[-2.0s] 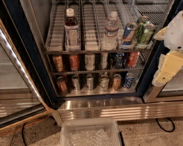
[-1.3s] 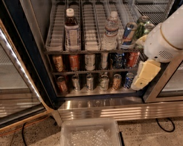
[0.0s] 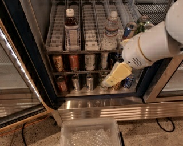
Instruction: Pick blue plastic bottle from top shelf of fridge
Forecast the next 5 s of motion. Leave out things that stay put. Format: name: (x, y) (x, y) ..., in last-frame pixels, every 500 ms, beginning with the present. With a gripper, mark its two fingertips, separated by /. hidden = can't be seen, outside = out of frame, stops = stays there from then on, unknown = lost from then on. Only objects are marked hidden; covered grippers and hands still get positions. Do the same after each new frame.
robot gripper with yellow fingers: (104, 84)/(121, 43) (96, 78)/(117, 39) (91, 75)/(116, 40) (83, 70)/(113, 42) (73, 67)/(105, 42) (70, 68)/(104, 43) (59, 70)/(99, 46) (50, 64)/(93, 40) (50, 59)/(93, 34) (52, 56)/(94, 32) (53, 55)/(93, 32)

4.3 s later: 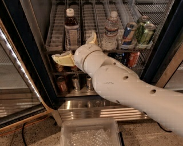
robot gripper with yellow fingers: (52, 56)/(94, 32) (52, 56)/(94, 32) (57, 51)/(87, 35) (61, 47)/(81, 36) (59, 48)/(84, 35) (58, 45)/(82, 32) (60, 39)/(82, 28) (63, 33)/(80, 25) (64, 31)/(81, 23) (64, 30)/(81, 23) (61, 33)/(81, 24)

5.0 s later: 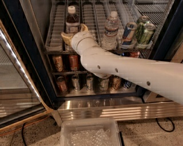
plastic tea bottle with pale blue label: (73, 30) (72, 31) (72, 31) (73, 31) (73, 31) (72, 31) (72, 31) (71, 29) (71, 26) (71, 22) (75, 17)
robot gripper with yellow fingers: (61, 33)/(81, 24) (60, 35)/(84, 24) (61, 33)/(82, 23) (62, 32)/(81, 23) (62, 32)/(80, 25) (63, 31)/(79, 25) (62, 32)/(79, 25) (62, 31)/(78, 24) (61, 28)/(78, 21) (61, 24)/(79, 17) (65, 19)/(82, 13)

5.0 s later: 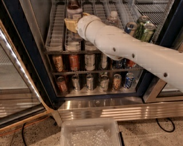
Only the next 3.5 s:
plastic tea bottle with pale blue label: (75, 17) (89, 16) (98, 18) (98, 21) (96, 25) (93, 29) (85, 36) (85, 39)
robot gripper with yellow fingers: (65, 19)/(82, 13) (78, 17)/(95, 11) (86, 20)/(102, 14) (88, 24)/(103, 16) (86, 28)/(101, 19) (83, 33)/(98, 22) (77, 42)/(90, 27) (76, 46)/(89, 30)

